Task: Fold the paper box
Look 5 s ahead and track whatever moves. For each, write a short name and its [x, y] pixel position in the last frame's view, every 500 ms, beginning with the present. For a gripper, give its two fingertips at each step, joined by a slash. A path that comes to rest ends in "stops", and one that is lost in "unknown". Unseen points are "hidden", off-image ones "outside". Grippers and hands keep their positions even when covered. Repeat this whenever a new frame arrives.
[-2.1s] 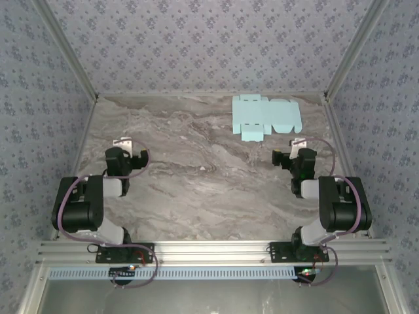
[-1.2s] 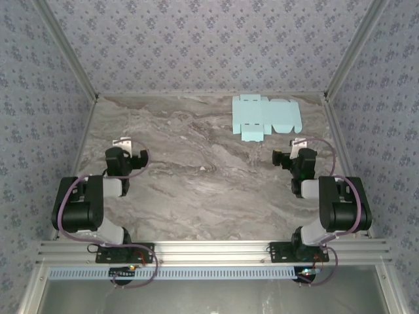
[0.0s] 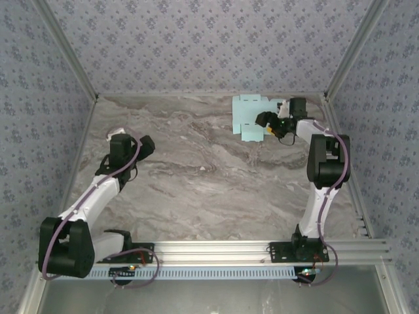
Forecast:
light blue paper box: [264, 116] [263, 116] [261, 117] [259, 117] [258, 117] [250, 120] [223, 133] [209, 140] [207, 140] [202, 138] [198, 138]
robot's left gripper: [128, 152]/[147, 141] [126, 157]/[146, 146] [128, 158]/[147, 147] [135, 163]/[154, 152] [135, 163]/[154, 152] [135, 162]/[154, 152] [166, 154]/[181, 145] [169, 165]/[183, 155] [173, 153]/[181, 141] [175, 142]/[177, 133] [170, 133]/[170, 133]
robot's right gripper: [256, 121]/[267, 129] [255, 129]/[262, 135] [250, 132]/[251, 133] [248, 135]/[253, 139] [252, 129]/[257, 133] [248, 131]/[248, 132] [218, 148]/[219, 149] [207, 155]/[208, 156] [204, 149]/[205, 150] [197, 144]/[197, 145] [195, 146]/[197, 148]

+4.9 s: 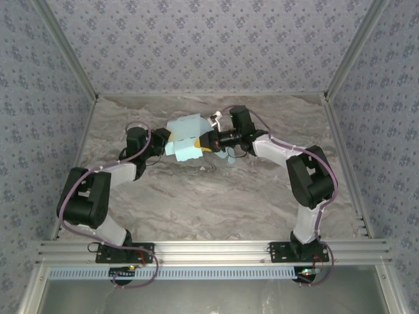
light blue paper box: [199, 137] [196, 142] [194, 146] [192, 148] [192, 148] [195, 150] [198, 158] [201, 169] [203, 175] stops
robot's left gripper: [170, 135]/[171, 132] [167, 131]/[167, 131] [163, 132]/[163, 132] [159, 139]/[159, 139] [159, 139]/[159, 139] [155, 142]/[158, 133] [115, 135]/[130, 117] [138, 158]/[155, 149] [152, 168]/[168, 158] [170, 166]/[177, 162] [175, 164]/[175, 164]
robot's right gripper: [195, 145]/[196, 146] [198, 148]/[205, 149] [187, 184]/[199, 161] [176, 168]/[183, 149] [181, 162]/[185, 153] [188, 159]/[188, 158] [217, 119]/[218, 118] [227, 140]/[228, 140] [231, 154]/[232, 155] [231, 152]/[232, 153] [233, 150]/[242, 154]

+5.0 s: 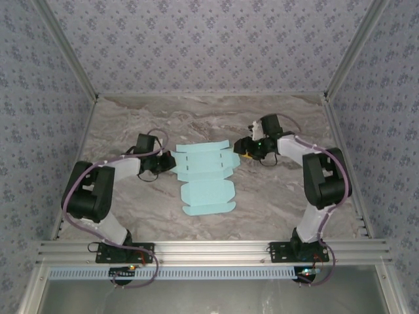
light blue paper box: [206, 175] [205, 166] [204, 164] [205, 163] [209, 169] [212, 174] [212, 175] [211, 174] [212, 171] [222, 165] [229, 171]
robot's left gripper: [175, 164]/[175, 164] [171, 151]/[171, 151] [172, 152]/[172, 152] [173, 151]/[173, 151] [176, 157]/[176, 157] [182, 162]/[182, 162] [181, 164]/[181, 164] [178, 162]/[178, 162] [179, 161]/[179, 161] [172, 158]/[185, 161] [167, 160]/[184, 162]
robot's right gripper: [234, 150]/[242, 154] [201, 160]/[215, 157] [181, 165]/[196, 162] [190, 162]/[203, 161] [192, 147]/[206, 155] [203, 135]/[211, 155] [206, 138]/[210, 150] [205, 134]/[211, 152] [207, 135]/[210, 143] [211, 139]/[211, 139] [213, 146]/[213, 147]

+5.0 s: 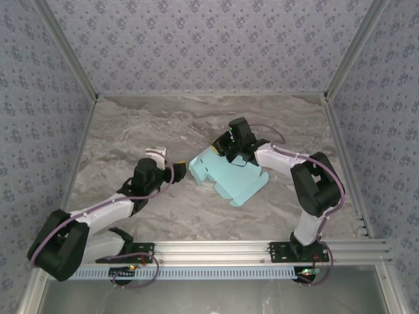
light blue paper box: [229, 171] [228, 167] [226, 163] [225, 159] [224, 158] [223, 158] [225, 157] [225, 159] [226, 158] [227, 160] [230, 164]
robot's left gripper: [167, 160]/[184, 163] [181, 158]/[195, 160] [188, 159]/[202, 162] [190, 168]/[202, 174] [176, 170]/[194, 176] [182, 169]/[197, 179] [196, 168]/[209, 180] [186, 177]/[200, 189] [179, 164]/[194, 174] [195, 163]/[205, 171] [203, 163]/[211, 169]

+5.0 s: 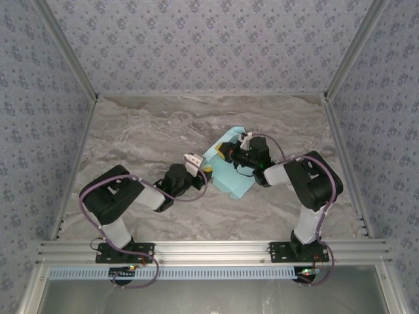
light blue paper box: [230, 164] [231, 164] [227, 162] [229, 163] [231, 162] [230, 162] [229, 161] [228, 161] [226, 161] [223, 166] [223, 169]
robot's left gripper: [203, 163]/[211, 169] [203, 164]/[212, 168] [199, 161]/[209, 165] [199, 161]/[209, 165] [202, 167]/[211, 171] [195, 172]/[205, 179] [197, 164]/[205, 170] [201, 163]/[206, 167] [196, 157]/[205, 160] [192, 151]/[203, 154] [193, 151]/[198, 152]

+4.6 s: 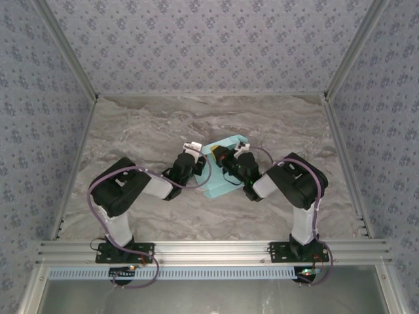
light blue paper box: [223, 166] [223, 170] [223, 175] [222, 178] [221, 178] [219, 177] [215, 175] [210, 174] [205, 176] [202, 179] [201, 178]
robot's left gripper: [193, 151]/[202, 154] [191, 150]/[195, 151] [197, 151]/[201, 153] [207, 156]/[210, 160] [204, 155]/[208, 159] [199, 156]/[208, 164] [191, 158]/[198, 162] [198, 152]/[200, 154] [198, 153]/[199, 153] [197, 159]/[198, 160] [199, 154]/[200, 155]
robot's right gripper: [212, 148]/[212, 148] [213, 151]/[214, 157] [233, 134]/[246, 138] [227, 150]/[240, 145] [218, 157]/[228, 153] [217, 156]/[224, 153] [214, 157]/[222, 154] [212, 157]/[220, 156] [208, 159]/[216, 161] [215, 149]/[224, 154] [215, 156]/[223, 164]

